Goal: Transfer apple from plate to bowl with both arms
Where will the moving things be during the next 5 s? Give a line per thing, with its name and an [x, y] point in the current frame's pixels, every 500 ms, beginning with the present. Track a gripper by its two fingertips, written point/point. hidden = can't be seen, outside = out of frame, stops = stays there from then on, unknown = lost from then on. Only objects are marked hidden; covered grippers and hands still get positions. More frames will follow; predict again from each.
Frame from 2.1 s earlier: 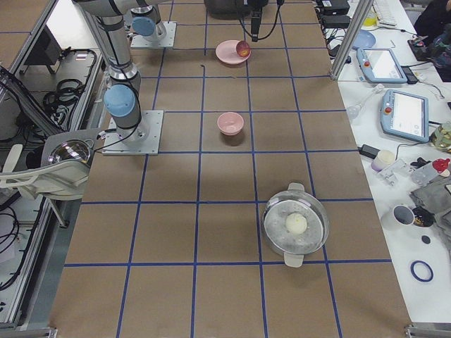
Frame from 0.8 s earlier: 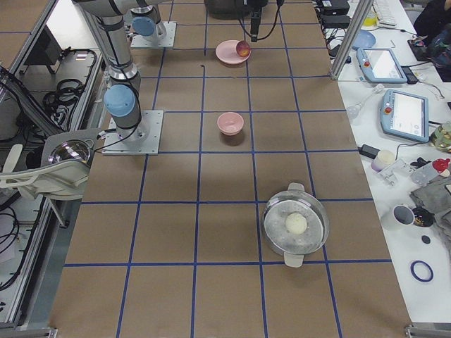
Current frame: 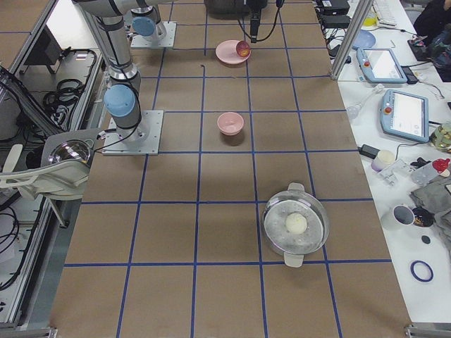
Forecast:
small pink bowl: [230, 123] [230, 123] [230, 123] [230, 123] [230, 123] [230, 123] [230, 123] [230, 123] [230, 123] [231, 121] [234, 113]
robot's left gripper: outside outside outside outside outside outside [242, 20]/[248, 27] [241, 37]/[248, 45] [240, 44]/[247, 52] [241, 45]/[246, 51] [246, 37]/[250, 43]
robot's right gripper: [256, 29]/[254, 42] [255, 30]/[253, 43] [255, 30]/[253, 43] [254, 31]/[252, 44] [253, 32]/[251, 45] [254, 37]/[252, 50] [252, 82]/[251, 97] [238, 117]/[235, 131] [232, 126]/[230, 135] [231, 128]/[230, 134] [233, 129]/[233, 130]

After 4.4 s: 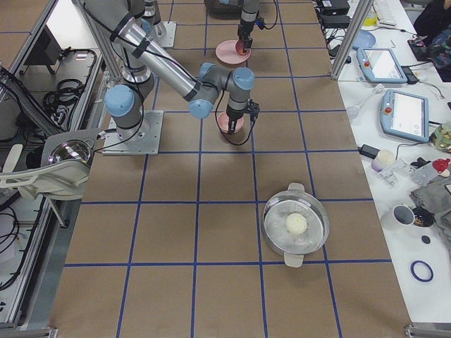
red apple: [242, 47] [246, 42] [250, 36] [251, 36] [249, 39] [248, 43] [244, 52] [238, 67] [235, 76] [234, 81] [234, 85]
small pink bowl: [230, 123] [233, 114] [236, 106] [237, 99] [236, 94] [235, 89] stops
robot's left gripper: [241, 45]/[245, 52] [245, 38]/[250, 44] [250, 33]/[253, 39] [252, 31]/[255, 37] [250, 29]/[252, 35] [248, 34]/[252, 40] [245, 49]/[249, 54] [238, 65]/[243, 70] [233, 75]/[237, 81] [232, 75]/[237, 83] [239, 65]/[242, 73]
robot's right gripper: [231, 128]/[230, 134] [233, 130]/[232, 131] [236, 118]/[236, 119] [232, 100]/[232, 100] [231, 94]/[231, 95] [238, 80]/[236, 89] [239, 41]/[236, 53] [243, 28]/[241, 41] [250, 29]/[248, 42] [251, 32]/[250, 45] [251, 33]/[250, 46]

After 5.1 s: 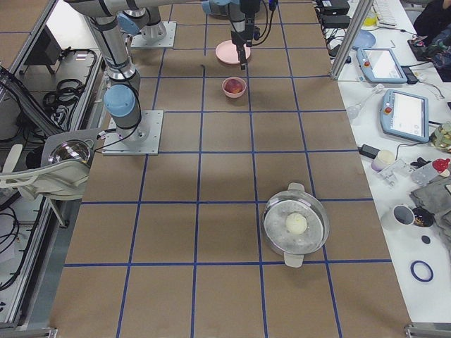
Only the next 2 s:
robot's left gripper: [242, 59]/[245, 67] [252, 26]/[255, 33] outside outside outside

